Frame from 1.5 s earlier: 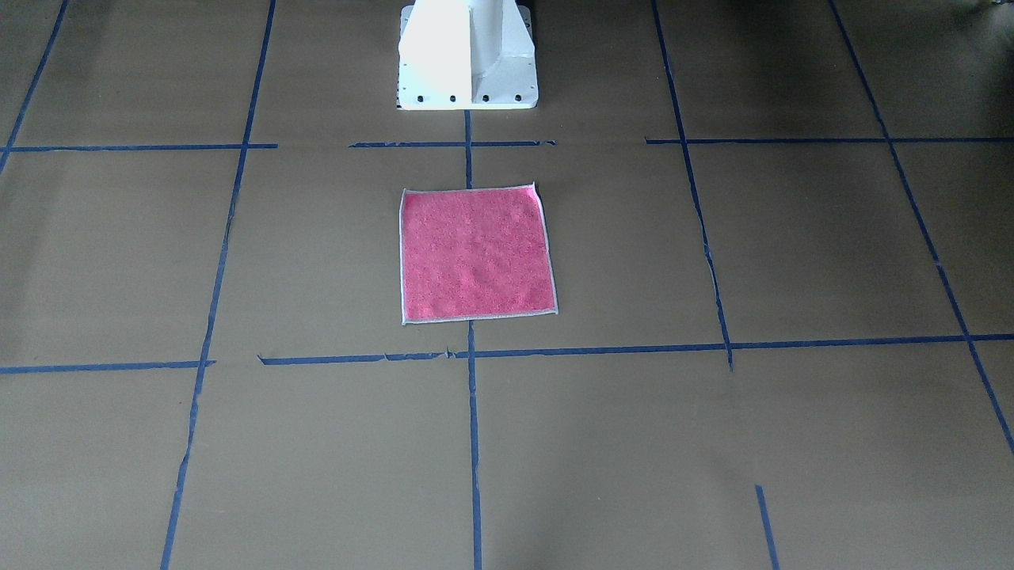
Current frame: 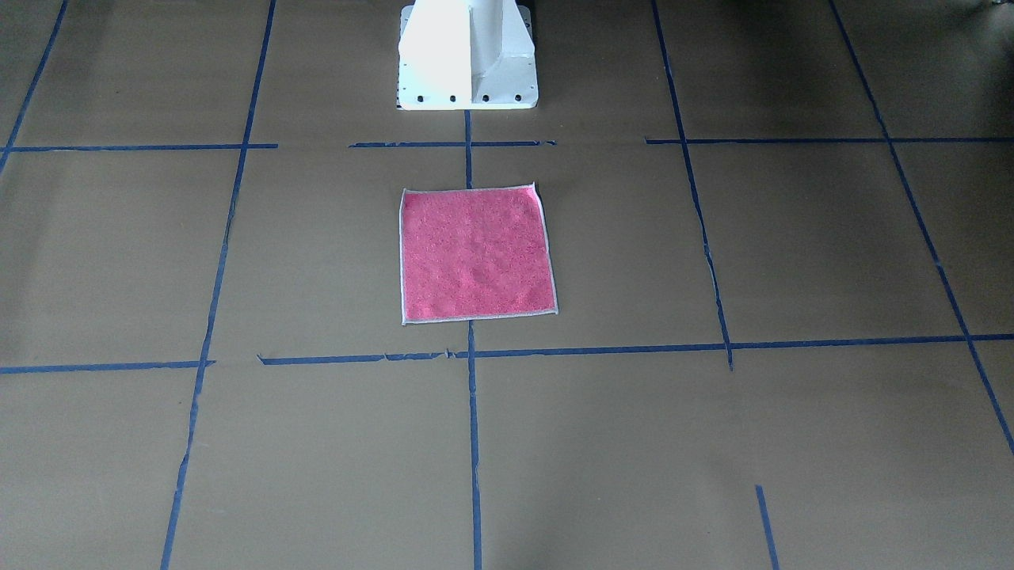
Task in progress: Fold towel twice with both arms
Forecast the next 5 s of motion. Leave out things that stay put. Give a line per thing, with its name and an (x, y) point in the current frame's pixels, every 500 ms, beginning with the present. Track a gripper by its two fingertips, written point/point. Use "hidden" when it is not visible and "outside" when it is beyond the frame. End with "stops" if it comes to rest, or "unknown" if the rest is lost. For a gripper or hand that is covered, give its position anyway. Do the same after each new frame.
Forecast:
robot's left gripper: outside outside outside/(985, 187) (868, 235)/(809, 222) (664, 216)/(612, 220) (578, 192)/(529, 196) (558, 181)/(514, 185) (555, 179)/(512, 183) (553, 176)/(510, 179) stops
robot's right gripper: outside outside outside (97, 283)/(27, 297) (245, 273)/(187, 279) (344, 241)/(292, 243) (384, 214)/(336, 215) (417, 198)/(373, 192) (422, 192)/(381, 185) (418, 195)/(385, 189) (418, 200)/(387, 194)

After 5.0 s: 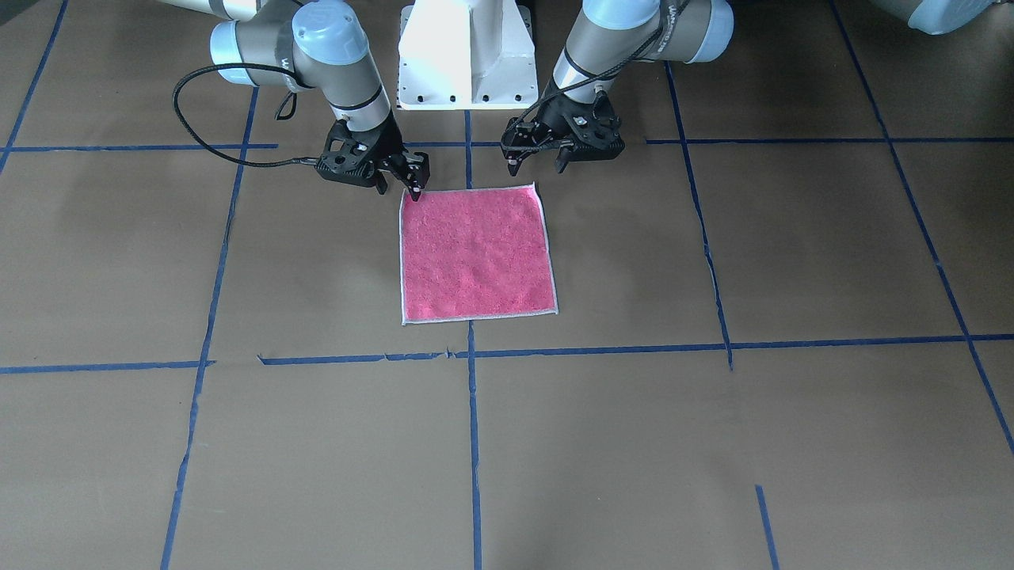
robot's left gripper: (554, 172)/(511, 174) (554, 172)/(511, 174) (554, 171)/(511, 173) (553, 170)/(510, 172) (553, 170)/(510, 172) (553, 171)/(510, 174) (550, 175)/(510, 179) (545, 184)/(513, 189) (544, 187)/(514, 192) (544, 191)/(516, 196) (535, 195)/(527, 197)
robot's right gripper: (418, 200)/(387, 194) (421, 199)/(393, 193) (423, 201)/(401, 197) (417, 203)/(400, 200) (409, 202)/(406, 202) stops

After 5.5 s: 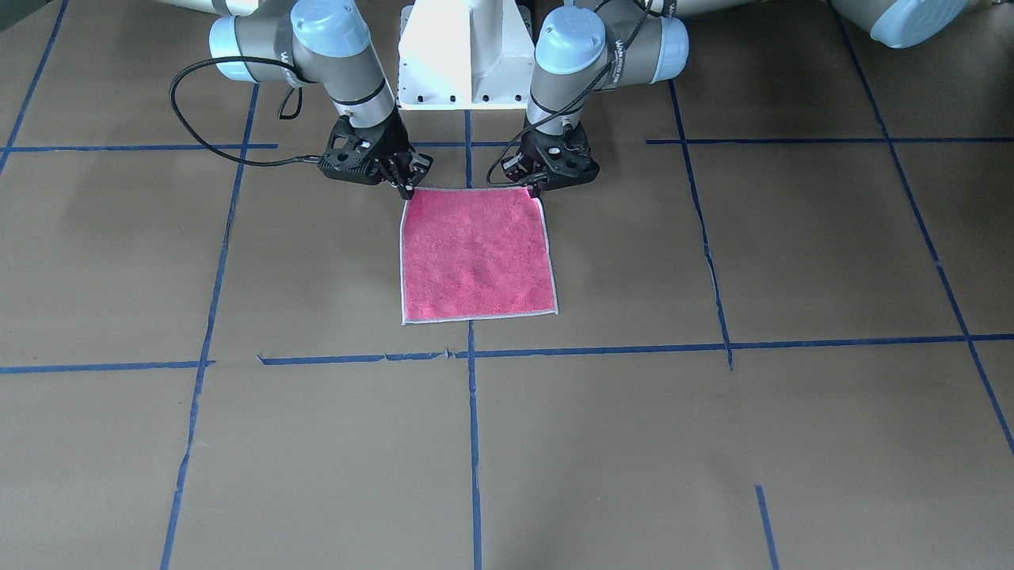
pink and grey towel: (475, 253) (475, 256) (475, 263) (476, 271) (478, 283) (479, 288) (479, 292) stops
robot's left gripper: (532, 196)/(531, 196) (537, 204)/(537, 204) (551, 226)/(550, 227) (549, 237)/(549, 237) (550, 276)/(550, 276) (554, 293)/(553, 293) (562, 296)/(547, 300) (592, 297)/(544, 315) (603, 278)/(552, 290) (638, 270)/(583, 279) (650, 274)/(595, 283)
robot's right gripper: (411, 199)/(411, 198) (408, 203)/(407, 203) (396, 226)/(396, 226) (401, 252)/(401, 252) (413, 288)/(413, 288) (406, 313)/(405, 313) (414, 326)/(410, 325) (418, 347)/(373, 328) (421, 324)/(370, 307) (419, 281)/(370, 269) (416, 272)/(368, 259)

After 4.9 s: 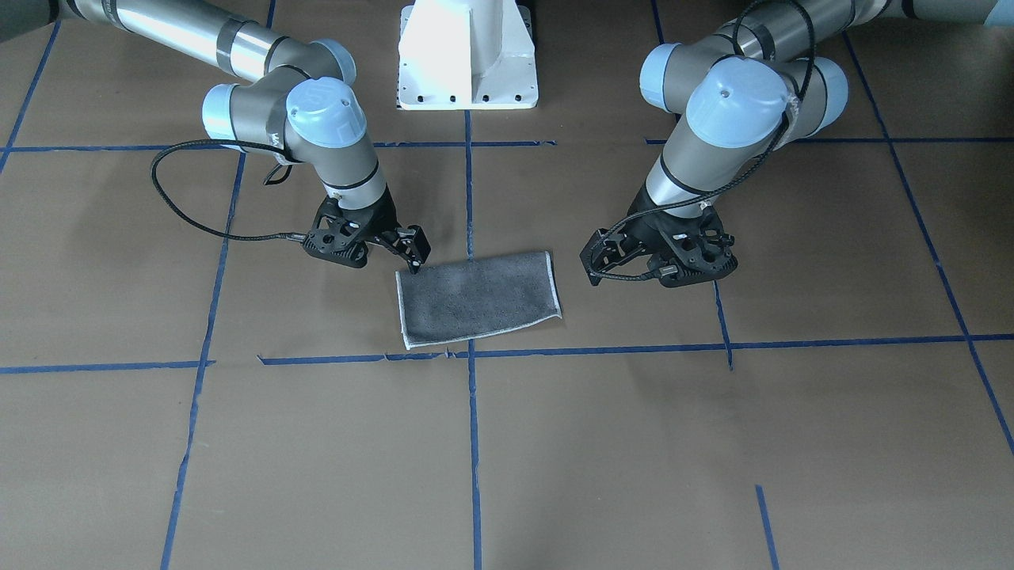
robot's left gripper: (648, 273)/(593, 283) (652, 274)/(597, 283) (652, 274)/(597, 283) (652, 274)/(597, 283) (650, 274)/(596, 283) (618, 257)/(566, 267) (578, 242)/(532, 256) (564, 252)/(524, 265) (557, 263)/(528, 271) stops
robot's right gripper: (416, 272)/(368, 259) (417, 275)/(369, 262) (419, 281)/(372, 268) (412, 283)/(386, 275) (409, 288)/(383, 280) (408, 295)/(377, 286) (407, 300)/(365, 286) (404, 301)/(353, 284) (397, 302)/(346, 285) stops

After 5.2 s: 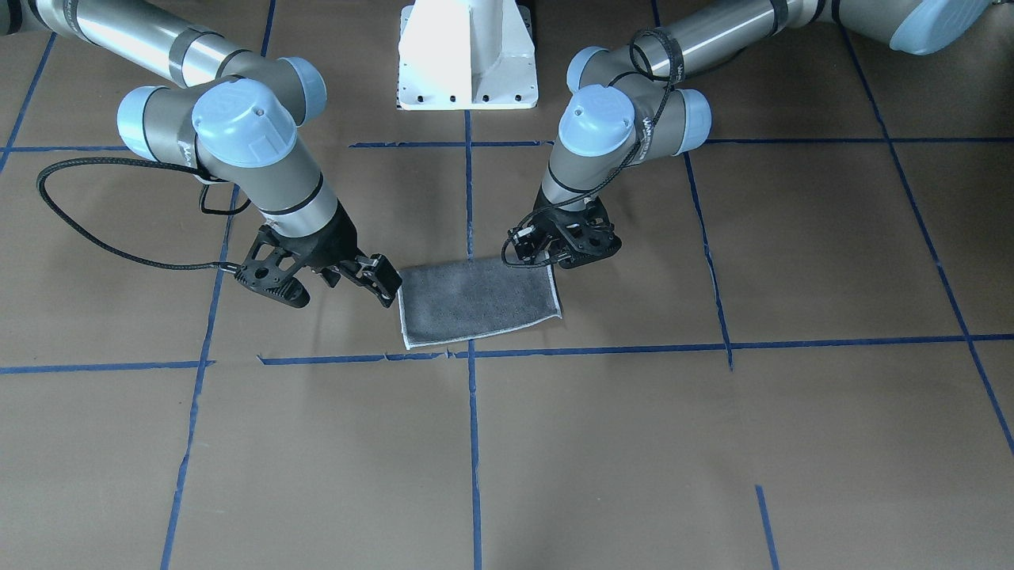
pink and grey towel: (479, 298) (475, 299) (471, 302) (466, 304) (452, 310) (439, 315) (431, 317) stops
robot's left gripper: (550, 259)/(526, 266) (542, 262)/(532, 264) (527, 260)/(526, 260) (501, 261)/(500, 261) (462, 284)/(461, 284) (421, 298)/(420, 298) (394, 307)/(393, 308) (382, 299)/(380, 300) (403, 299)/(357, 308) (480, 310)/(422, 324) (660, 290)/(599, 297)
robot's right gripper: (389, 304)/(339, 286) (387, 304)/(337, 286) (383, 305)/(332, 286) (373, 299)/(323, 280) (356, 286)/(306, 270) (332, 282)/(281, 267) (325, 281)/(274, 267) (323, 283)/(272, 268) (320, 284)/(269, 269) (293, 275)/(239, 265) (204, 274)/(143, 272)

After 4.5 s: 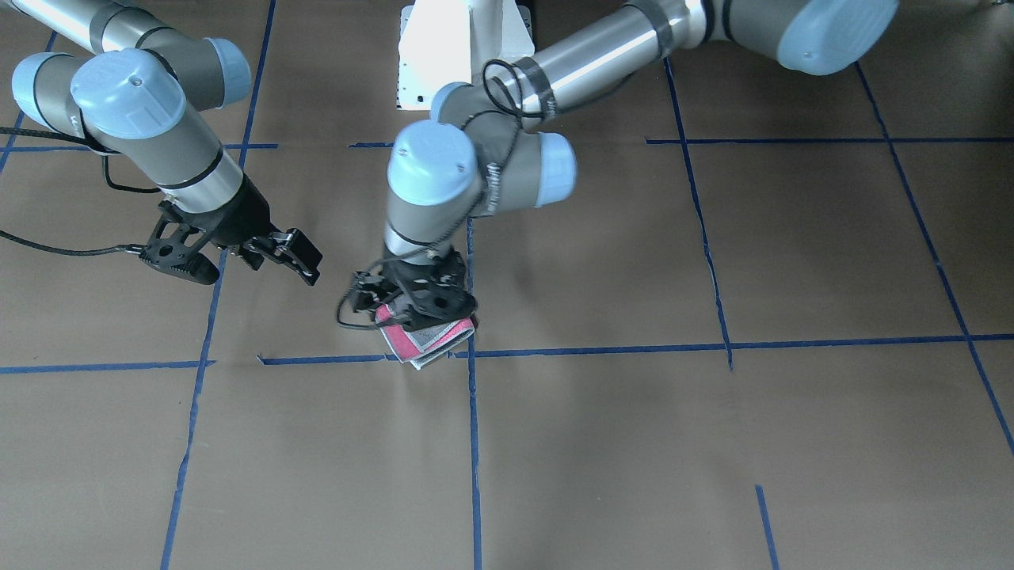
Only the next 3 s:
robot's left gripper: (488, 309)/(429, 324) (672, 289)/(611, 294) (920, 259)/(852, 259) outside outside outside outside
robot's right gripper: (290, 274)/(236, 265) (195, 274)/(134, 273) (15, 265)/outside outside outside outside outside

